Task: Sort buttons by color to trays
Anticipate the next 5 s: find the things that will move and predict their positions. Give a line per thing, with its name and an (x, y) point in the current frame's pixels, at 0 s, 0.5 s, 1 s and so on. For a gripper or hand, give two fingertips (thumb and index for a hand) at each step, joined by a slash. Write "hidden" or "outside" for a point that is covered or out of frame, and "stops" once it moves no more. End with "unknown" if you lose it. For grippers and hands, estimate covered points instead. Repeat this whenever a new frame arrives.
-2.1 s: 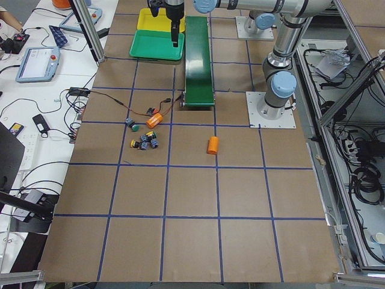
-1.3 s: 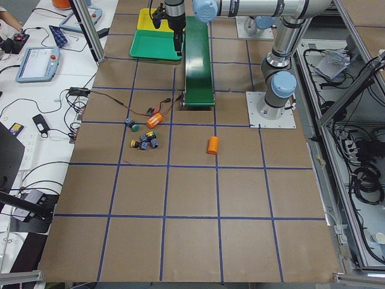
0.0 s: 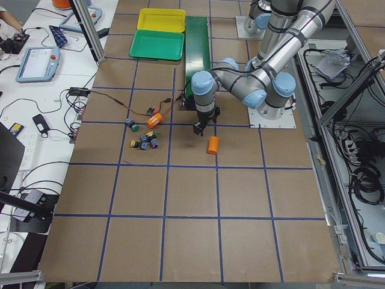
orange cylinder: (213, 145) (213, 145) (213, 145) (213, 145) (211, 143) (209, 142) (207, 130) (203, 111) (199, 93) (198, 88) (198, 87)
robot's left gripper: (202, 135)/(214, 123) (204, 143)/(219, 134) (206, 146)/(220, 137) (207, 150)/(221, 141) (208, 151)/(218, 145) (206, 148)/(213, 143) (192, 122)/(201, 120) (185, 94)/(194, 93) (192, 91)/(201, 90) (193, 92)/(205, 91) (182, 92)/(198, 90)

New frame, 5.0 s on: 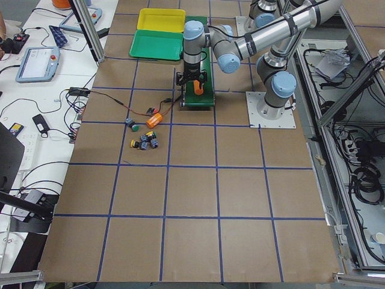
orange cylinder: (198, 87) hidden hidden hidden (198, 77) (198, 75) (198, 73) (198, 71) (198, 70) hidden hidden
orange cylinder with white print: (155, 120) (155, 120) (155, 120) (155, 120) (155, 120) (154, 119) (154, 118) (171, 107) (185, 98) (193, 94) (198, 91)
robot's left gripper: (182, 92)/(199, 90) (165, 101)/(182, 99) (150, 109)/(166, 113) (146, 113)/(161, 118) (147, 115)/(162, 121) (149, 121)/(161, 125) (151, 117)/(159, 120) (166, 104)/(176, 104) (185, 97)/(194, 96) (192, 93)/(201, 92) (190, 92)/(203, 91)

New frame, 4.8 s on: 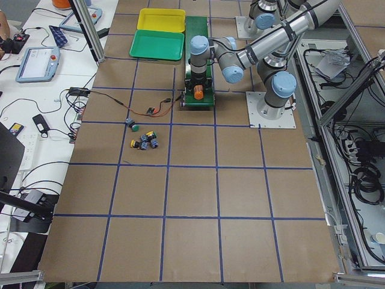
orange cylinder with white print: (199, 92) (198, 89) (198, 86) (198, 84) (198, 82) (198, 80) (198, 78) (198, 75) (198, 73) (198, 70) (198, 68)
green push button: (132, 125) (132, 125) (132, 125) (132, 125) (132, 125) (133, 125) (144, 115) (162, 98) (178, 86) (191, 85) (199, 84)
operator's hand: outside outside outside outside (15, 36)/(13, 39) (16, 35)/(14, 39) outside outside outside outside (23, 30)/(22, 33)
robot's left gripper: (193, 94)/(203, 93) (181, 89)/(197, 86) (147, 99)/(163, 93) (130, 118)/(144, 109) (122, 125)/(136, 117) (128, 127)/(138, 120) (133, 118)/(139, 113) (152, 98)/(156, 93) (180, 89)/(181, 84) (194, 87)/(194, 82) (194, 87)/(195, 77)

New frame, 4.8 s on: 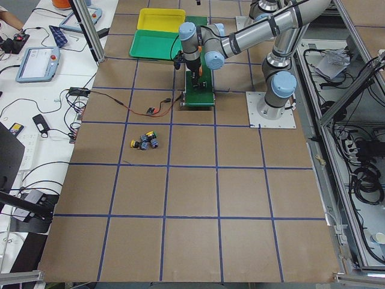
orange cylinder: hidden hidden hidden (197, 40) (197, 39) (197, 37) (197, 35) (197, 32) (196, 31) (196, 30) hidden
orange cylinder with white print: (198, 69) (198, 67) (197, 64) (197, 62) (197, 60) (197, 59) (197, 57) (197, 54) hidden hidden hidden
green push button: (199, 85) (199, 83) (199, 80) (199, 78) (199, 76) (199, 74) (199, 72) (199, 69) hidden hidden hidden
yellow push button: (152, 140) (152, 140) (152, 140) (152, 140) (152, 140) (154, 137) (162, 125) (185, 94) (195, 87) (201, 84) (200, 83)
robot's left gripper: (197, 87)/(198, 80) (180, 87)/(183, 75) (156, 118)/(165, 106) (152, 142)/(164, 131) (150, 148)/(163, 139) (155, 143)/(160, 139) (166, 121)/(170, 117) (190, 96)/(191, 92) (205, 89)/(205, 85) (205, 88)/(205, 84) (199, 88)/(201, 76)

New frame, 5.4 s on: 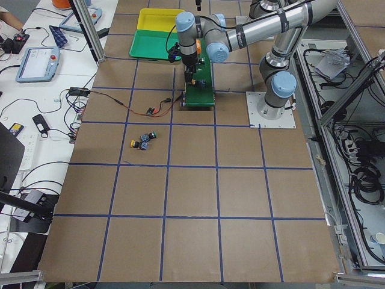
orange cylinder: hidden hidden (196, 22) (196, 21) (196, 19) (196, 17) (196, 16) (195, 15) (191, 13) stops
orange cylinder with white print: (197, 47) (197, 44) (197, 42) (197, 40) (196, 38) (196, 37) hidden hidden hidden hidden hidden
green push button: (198, 61) (198, 59) (197, 57) (197, 54) (197, 52) (197, 51) hidden hidden (197, 44) (197, 43) (197, 41)
yellow push button: (199, 82) (199, 80) (199, 77) (199, 75) (198, 73) (198, 70) (198, 68) (198, 66) (198, 64) hidden hidden
green push button: (149, 137) (149, 137) (149, 137) (149, 138) (150, 131) (160, 117) (179, 97) (195, 81) (196, 82) (196, 80) (196, 78)
robot's left gripper: (181, 91)/(185, 79) (155, 119)/(158, 106) (152, 137)/(153, 124) (152, 143)/(152, 132) (151, 138)/(151, 133) (164, 113)/(164, 108) (191, 89)/(191, 84) (198, 85)/(198, 81) (193, 88)/(192, 77) (165, 98)/(165, 84) (141, 134)/(145, 119)
robot's right gripper: (199, 12)/(200, 4) (199, 12)/(199, 4) (200, 13)/(200, 5) (200, 13)/(200, 5) (200, 14)/(201, 6) (198, 16)/(199, 8) (197, 22)/(197, 13) (196, 26)/(196, 17) (196, 35)/(196, 27) (198, 41)/(198, 33) (198, 44)/(198, 37)

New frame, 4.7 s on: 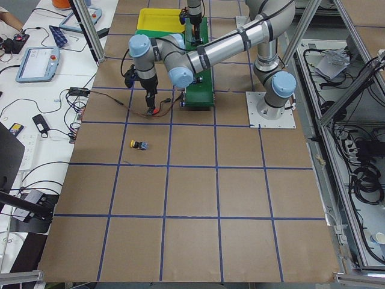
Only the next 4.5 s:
green push button: (197, 42) (197, 40) (187, 32) (177, 25) hidden hidden hidden (161, 46) stops
green push button: (196, 79) (196, 77) (196, 75) (196, 73) (196, 70) (196, 68) hidden hidden hidden (195, 60)
yellow push button: (139, 145) (139, 145) (139, 145) (142, 141) (160, 117) (178, 93) (186, 85) (192, 81) (192, 79) (192, 78)
robot's left gripper: (153, 111)/(155, 96) (138, 143)/(142, 128) (140, 151)/(144, 136) (142, 149)/(145, 140) (150, 129)/(152, 123) (181, 97)/(181, 91) (191, 86)/(191, 81) (195, 85)/(195, 80) (197, 83)/(197, 75) (193, 68)/(192, 57)
robot's right gripper: (198, 43)/(198, 35) (198, 44)/(198, 38) (193, 38)/(193, 34) (175, 29)/(176, 25) (163, 40)/(164, 36) (164, 36)/(166, 28) (170, 21)/(172, 13) (184, 5)/outside (190, 9)/(192, 1) (193, 19)/(195, 11)

